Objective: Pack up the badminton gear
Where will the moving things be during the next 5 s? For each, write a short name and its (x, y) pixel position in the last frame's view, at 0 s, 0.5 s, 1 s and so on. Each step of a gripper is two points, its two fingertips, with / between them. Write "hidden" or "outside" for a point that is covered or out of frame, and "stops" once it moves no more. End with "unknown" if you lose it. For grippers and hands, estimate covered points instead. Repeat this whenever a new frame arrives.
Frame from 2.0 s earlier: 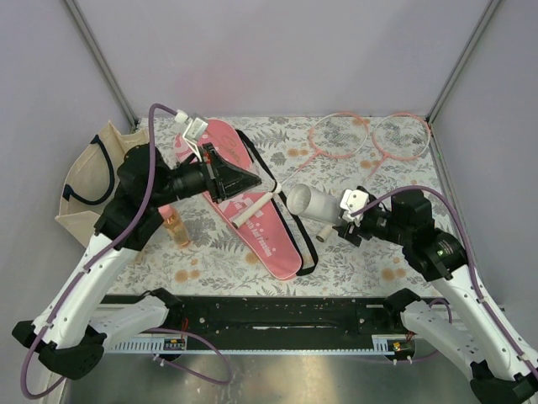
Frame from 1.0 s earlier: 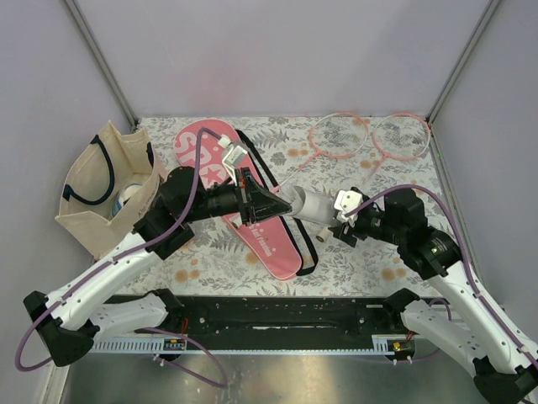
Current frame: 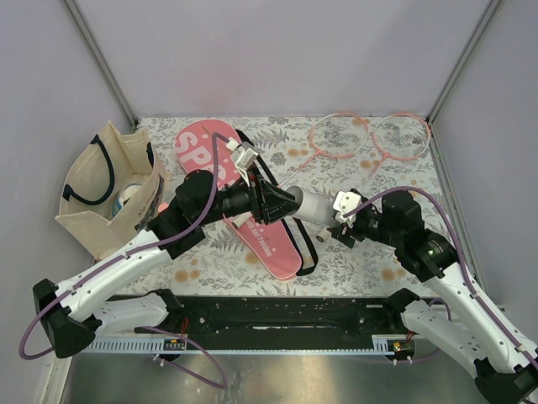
translucent shuttlecock tube: (342, 215) (353, 205) (380, 200) (398, 201) (403, 202) (399, 203) (368, 214) (343, 227) (340, 217) (334, 215) (333, 216)
white shuttlecock: hidden hidden (394, 160) (406, 165) (412, 170) (406, 171) (358, 183) (306, 205) hidden hidden hidden
clear round tube lid: hidden (311, 202) (311, 202) (311, 202) (311, 202) (311, 202) (299, 180) (283, 165) (284, 181) (285, 194) (284, 196)
robot's left gripper: (295, 198)/(301, 205) (266, 172)/(285, 186) (276, 180)/(296, 185) (295, 200)/(307, 201) (297, 207)/(306, 207) (303, 208)/(303, 208) (292, 174)/(292, 174) (274, 165)/(274, 165) (275, 181)/(275, 181) (277, 191)/(277, 191) (278, 193)/(278, 193)
robot's right gripper: (328, 227)/(337, 205) (334, 217)/(349, 197) (363, 203)/(386, 190) (378, 203)/(404, 191) (382, 205)/(408, 192) (380, 205)/(406, 192) (352, 220)/(373, 204) (331, 237)/(342, 215) (328, 228)/(339, 206) (326, 224)/(337, 202) (324, 227)/(334, 205)

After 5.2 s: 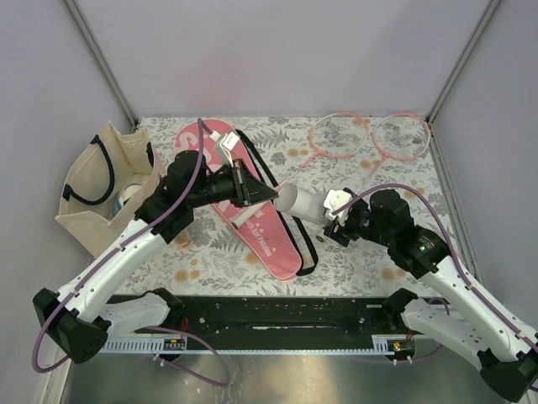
translucent shuttlecock tube: (332, 216) (331, 217) (329, 219) (327, 220) (328, 220) (331, 220) (332, 219) (330, 210) (358, 204) (394, 203) (403, 204)
clear round tube lid: (284, 197) (283, 197) (281, 196) (279, 196) (280, 193) (282, 191) (284, 198) (286, 178) hidden hidden hidden
robot's left gripper: (278, 193)/(278, 193) (277, 193)/(278, 193) (272, 194)/(278, 196) (268, 194)/(274, 196) (270, 193)/(276, 196) (275, 191)/(281, 194) (279, 196)/(287, 199) (265, 169)/(287, 178) (219, 178)/(248, 198) (224, 198)/(251, 219) (219, 194)/(247, 215)
robot's right gripper: (324, 227)/(334, 205) (322, 229)/(332, 208) (320, 232)/(330, 211) (317, 232)/(327, 210) (315, 231)/(325, 210) (318, 231)/(327, 211) (326, 232)/(335, 211) (318, 218)/(329, 198) (340, 174)/(361, 169) (393, 185)/(413, 192) (405, 193)/(428, 203)

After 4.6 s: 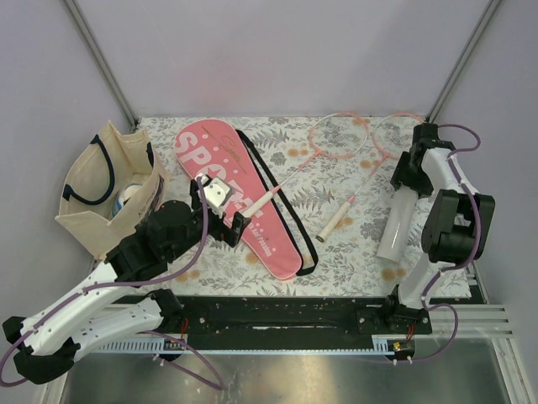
translucent shuttlecock tube: (403, 205) (403, 204) (404, 204) (407, 206) (411, 212) (405, 211) stops
pink badminton racket: (303, 167) (303, 167) (303, 167) (303, 167) (303, 167) (303, 169) (309, 170) (316, 174) (321, 177) (328, 178) (345, 177)
robot's left gripper: (223, 196)/(250, 218) (218, 193)/(246, 214) (221, 195)/(248, 214) (233, 186)/(258, 198) (236, 203)/(254, 210) (248, 217)/(255, 220) (264, 218)/(271, 219) (277, 231)/(284, 231) (281, 233)/(287, 234) (266, 217)/(283, 218) (260, 197)/(276, 197)
robot's right gripper: (399, 190)/(419, 197) (406, 192)/(428, 202) (411, 184)/(433, 193) (365, 174)/(385, 181) (339, 178)/(355, 184) (336, 179)/(351, 185) (309, 191)/(321, 200) (299, 192)/(307, 204) (299, 194)/(302, 198) (306, 200)/(307, 201) (329, 206)/(331, 206)

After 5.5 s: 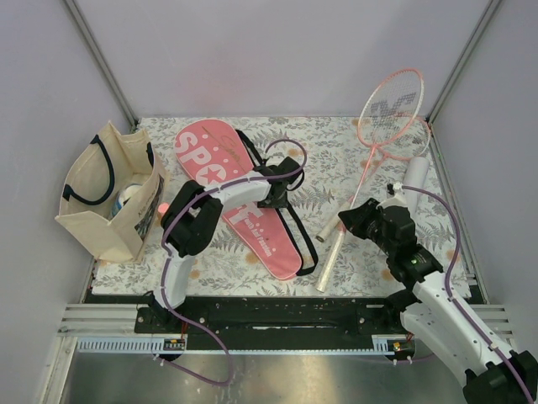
pink badminton racket: (366, 174) (363, 179) (332, 197) (309, 218) (301, 226) (286, 216) (273, 207) (267, 208) hidden hidden hidden
pink racket cover: (238, 193) (237, 193) (234, 196) (237, 199) (241, 200) (247, 203) (252, 205) (254, 204) (259, 200) (257, 202) (255, 205)
robot's left gripper: (264, 205)/(276, 205) (269, 205)/(269, 205) (257, 207)/(257, 207) (258, 210)/(258, 210) (258, 209)/(258, 209) (261, 215)/(261, 215) (264, 219)/(264, 219) (263, 220)/(263, 220) (264, 217)/(264, 217) (259, 215)/(264, 212) (250, 224)/(264, 220)
robot's right gripper: (341, 213)/(342, 214) (341, 217)/(342, 217) (324, 230)/(325, 230) (308, 246)/(309, 246) (303, 250)/(303, 251) (288, 243)/(289, 244) (269, 225)/(270, 226) (258, 223)/(260, 224) (252, 222)/(253, 223) (258, 218)/(270, 223) (299, 206)/(313, 213)

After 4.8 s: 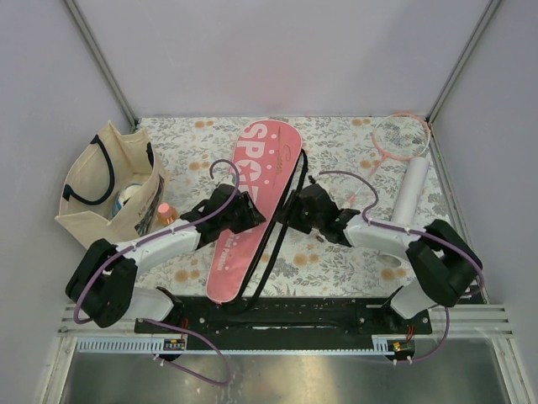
pink badminton racket: (374, 173) (374, 173) (374, 173) (374, 174) (368, 174) (344, 172) (338, 171) (340, 174) (341, 179) (341, 186) (337, 202)
robot's left gripper: (254, 223)/(264, 219) (271, 215)/(286, 218) (308, 229)/(323, 239) (318, 227)/(332, 236) (311, 236)/(318, 240) (291, 241)/(299, 243) (295, 244)/(302, 245) (291, 243)/(305, 245) (264, 229)/(283, 236) (250, 238)/(264, 245) (258, 239)/(258, 239)
robot's right gripper: (276, 217)/(289, 222) (327, 203)/(341, 211) (357, 196)/(371, 205) (363, 201)/(376, 210) (358, 202)/(372, 211) (331, 200)/(345, 209) (315, 196)/(320, 204) (316, 193)/(317, 196) (321, 199)/(322, 202) (325, 212)/(327, 214) (324, 228)/(325, 230)

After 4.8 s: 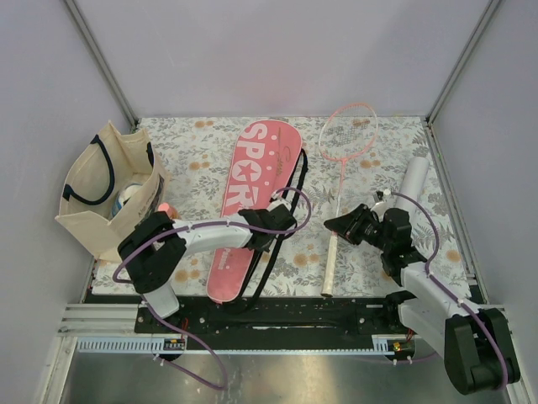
pink badminton racket: (340, 194) (334, 214) (331, 220) (335, 225) (333, 226) (333, 227) (318, 225) (289, 214) (293, 221) (298, 229) (296, 232)
pink racket cover: (255, 205) (262, 195) (271, 196) (272, 196) (272, 196) (272, 196) (268, 198) (251, 200) (251, 205) (251, 211) (253, 205)
robot's left gripper: (257, 241)/(257, 241) (265, 223)/(265, 223) (279, 217)/(279, 217) (281, 217)/(281, 217) (281, 218)/(281, 218) (282, 217)/(282, 217) (285, 222)/(286, 222) (281, 217)/(281, 217) (274, 224)/(275, 224) (277, 232)/(278, 232) (268, 222)/(268, 222)
robot's right gripper: (325, 222)/(327, 224) (324, 240)/(325, 242) (323, 246)/(323, 248) (325, 247)/(326, 249) (322, 249)/(322, 251) (324, 250)/(325, 252) (316, 251)/(316, 253) (288, 240)/(289, 242) (286, 246)/(287, 247) (299, 260)/(301, 261) (303, 268)/(305, 269)

